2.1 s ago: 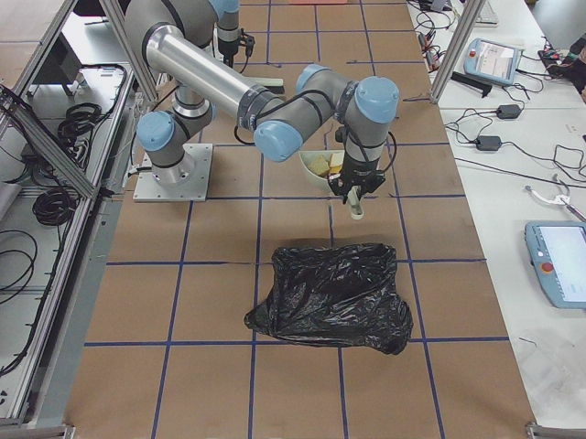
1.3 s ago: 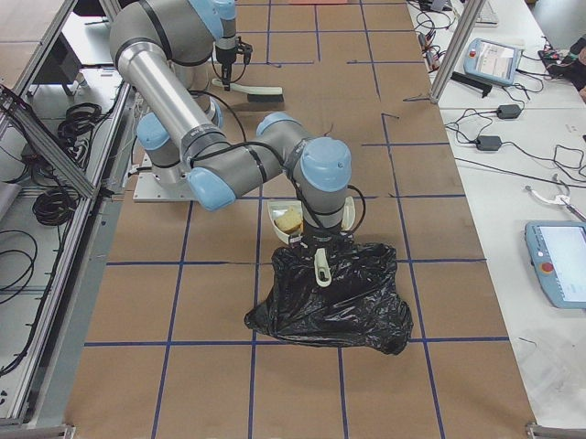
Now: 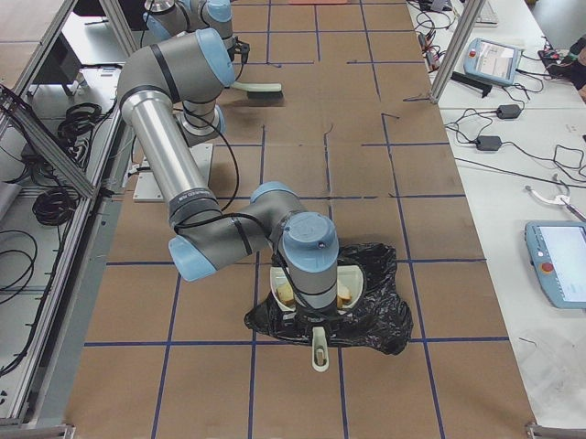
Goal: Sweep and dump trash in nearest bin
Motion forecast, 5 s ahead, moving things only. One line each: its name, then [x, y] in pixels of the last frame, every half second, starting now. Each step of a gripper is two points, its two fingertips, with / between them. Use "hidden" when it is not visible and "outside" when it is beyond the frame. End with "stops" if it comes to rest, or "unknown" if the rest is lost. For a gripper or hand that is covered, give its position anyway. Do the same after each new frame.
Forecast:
pale green dustpan: [317, 297] [315, 303] [313, 309] [311, 315] [308, 317] [305, 319] [304, 320] [304, 321] [314, 315] [326, 306] [345, 286]
yellow-orange round food item: [311, 303] [310, 308] [309, 313] [308, 318] hidden hidden hidden hidden hidden [294, 281] [295, 281]
yellow sponge piece: [287, 294] [288, 298] [288, 302] [288, 307] hidden hidden hidden hidden hidden [321, 274] [321, 274]
white bread slice: [335, 294] [333, 296] [330, 298] [328, 300] [327, 292] [326, 284] stops
robot's left gripper: [228, 83]/[227, 88] [228, 85]/[227, 89] [228, 85]/[228, 89] [228, 84]/[227, 91] [229, 82]/[228, 91] [233, 77]/[231, 89] [249, 63]/[247, 76] [265, 39]/[261, 51] [279, 15]/[275, 27] outside/[279, 3] outside
robot's right gripper: [313, 341]/[328, 340] [312, 349]/[327, 349] [311, 355]/[326, 355] [301, 344]/[317, 343] [296, 343]/[312, 343] [288, 346]/[305, 346] [289, 340]/[307, 341] [290, 340]/[307, 341] [310, 329]/[328, 329] [321, 320]/[339, 319] [348, 294]/[365, 291]

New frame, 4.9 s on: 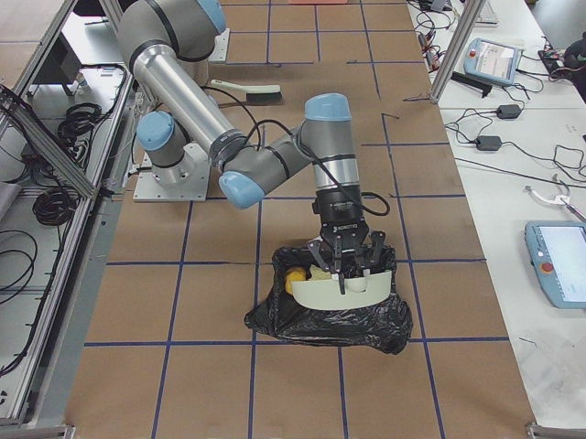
pale green dustpan: [342, 290] [365, 256] [386, 222] [389, 186] [395, 129] [393, 87] [381, 76] [369, 68] [362, 74] [356, 79] [352, 84]
robot's left gripper: outside outside outside outside/[284, 0] outside outside outside/[285, 0] outside/[285, 0] outside/[285, 1] outside/[288, 3] outside/[291, 5]
robot's right gripper: [344, 298]/[361, 295] [378, 261]/[394, 257] [396, 217]/[410, 212] [385, 170]/[397, 166] [379, 128]/[390, 124] [366, 98]/[374, 97] [347, 83]/[353, 87] [334, 73]/[337, 78] [328, 69]/[329, 74] [325, 71]/[326, 76] [321, 81]/[323, 85]

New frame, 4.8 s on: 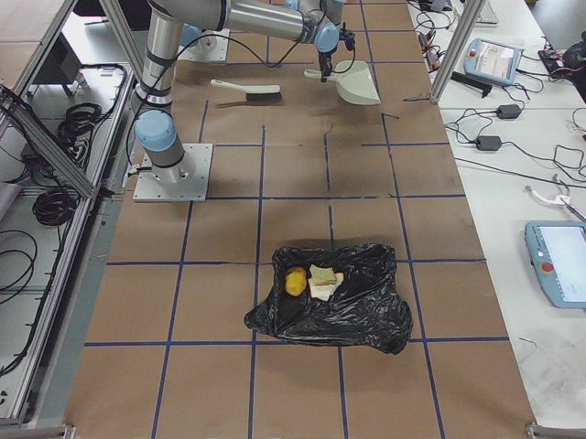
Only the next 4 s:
robot's left gripper: outside/[290, 5] outside/[291, 5] outside/[291, 4] outside outside stops
robot's right gripper: [322, 77]/[323, 82] [323, 82]/[324, 87] [326, 85]/[327, 90] [327, 85]/[328, 90] [329, 80]/[331, 90] [329, 67]/[331, 81] [320, 63]/[324, 79] [305, 69]/[308, 86] [301, 66]/[303, 84]

